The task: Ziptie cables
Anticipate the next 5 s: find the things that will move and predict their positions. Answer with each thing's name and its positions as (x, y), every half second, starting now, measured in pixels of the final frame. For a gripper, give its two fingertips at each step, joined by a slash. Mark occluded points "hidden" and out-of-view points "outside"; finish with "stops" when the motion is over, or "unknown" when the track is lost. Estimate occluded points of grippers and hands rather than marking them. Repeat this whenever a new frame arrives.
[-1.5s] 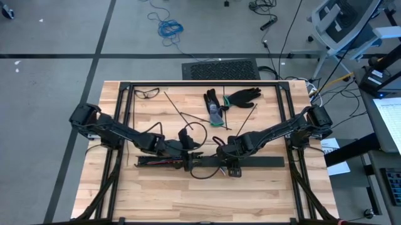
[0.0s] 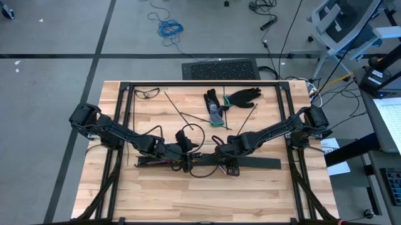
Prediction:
robot's left gripper: (199, 147)/(201, 153) (199, 147)/(201, 153) (199, 149)/(200, 155) (202, 154)/(203, 161) (202, 155)/(203, 161) (204, 157)/(205, 163) (204, 157)/(205, 163) (204, 156)/(205, 163) (204, 156)/(205, 163) (204, 155)/(205, 162) (200, 155)/(201, 161)

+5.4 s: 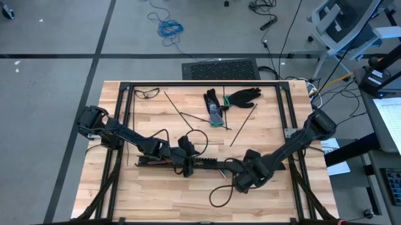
black cable duct cover: (243, 165) (243, 165) (247, 168) (245, 149) (242, 130) (226, 108) (225, 114) (223, 119) (217, 117) (212, 115) (212, 114)
slotted black cable duct with colored wires: (179, 162) (179, 162) (181, 153) (181, 151) stops
robot's left gripper: (200, 154)/(201, 160) (200, 152)/(201, 158) (203, 150)/(205, 156) (206, 148)/(207, 154) (198, 116)/(199, 122) (188, 106)/(188, 108) (187, 117)/(185, 118) (182, 129)/(182, 134) (178, 126)/(177, 137) (177, 128)/(177, 139) (179, 129)/(180, 139)
robot's right gripper: (239, 176)/(242, 166) (243, 170)/(246, 162) (248, 165)/(248, 165) (253, 152)/(253, 152) (246, 127)/(246, 127) (230, 103)/(230, 103) (226, 109)/(226, 109) (225, 114)/(225, 114) (218, 113)/(218, 113) (212, 111)/(212, 111) (211, 110)/(211, 110)

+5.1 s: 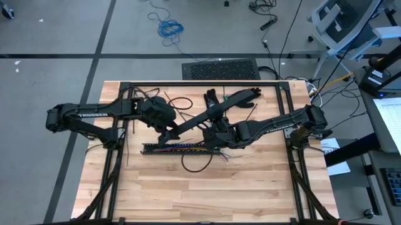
black cable duct cover: (212, 113) (213, 112) (213, 111) (212, 110) (211, 108) (211, 120) (212, 140) (211, 145) (210, 146) stops
robot's left gripper: (179, 128)/(180, 138) (178, 127)/(179, 134) (178, 126)/(180, 133) (177, 126)/(179, 133) (175, 121)/(177, 129) (175, 121)/(176, 131) (179, 140)/(179, 149) (180, 143)/(180, 152) stops
robot's right gripper: (211, 110)/(211, 110) (211, 110)/(211, 110) (208, 114)/(208, 112) (206, 119)/(204, 114) (203, 128)/(201, 121) (213, 131)/(215, 121) (225, 132)/(227, 123) (227, 132)/(229, 123) (229, 132)/(230, 123) (237, 150)/(239, 142) (240, 164)/(240, 156)

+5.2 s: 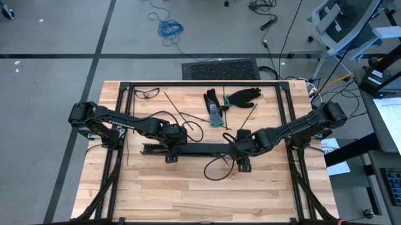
robot's left gripper: (180, 144)/(180, 153) (180, 144)/(180, 153) (180, 144)/(180, 153) (180, 144)/(180, 153) (180, 144)/(180, 153) (178, 143)/(178, 152) (175, 145)/(174, 154) (173, 145)/(172, 154) stops
robot's right gripper: (236, 158)/(236, 148) (233, 154)/(233, 143) (232, 155)/(232, 144) (232, 153)/(232, 143) (233, 153)/(233, 144) (232, 153)/(233, 145) (230, 155)/(231, 146) (228, 154)/(229, 146) (225, 154)/(227, 145) (228, 154)/(230, 146) (224, 154)/(225, 145)

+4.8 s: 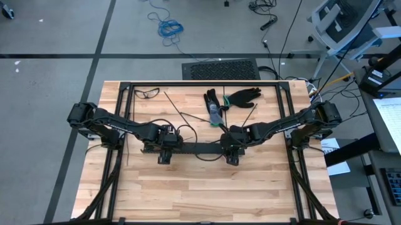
robot's left gripper: (172, 142)/(171, 151) (172, 142)/(171, 151) (172, 142)/(171, 151) (172, 142)/(172, 152) (172, 142)/(172, 152) (173, 142)/(172, 152) (173, 142)/(173, 151) (173, 145)/(173, 154) (171, 142)/(171, 151) (171, 138)/(171, 147) (170, 134)/(170, 143)
robot's right gripper: (225, 153)/(226, 145) (224, 153)/(224, 145) (226, 154)/(226, 142) (227, 153)/(227, 141) (227, 152)/(227, 142) (228, 151)/(228, 142) (229, 148)/(229, 139) (229, 146)/(228, 137) stops

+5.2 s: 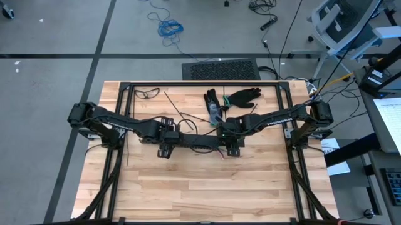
robot's right gripper: (227, 146)/(227, 137) (227, 146)/(227, 137) (225, 146)/(225, 137) (224, 146)/(224, 136) (223, 145)/(223, 135) (223, 145)/(223, 135) (223, 145)/(223, 136) (220, 151)/(223, 142) stops

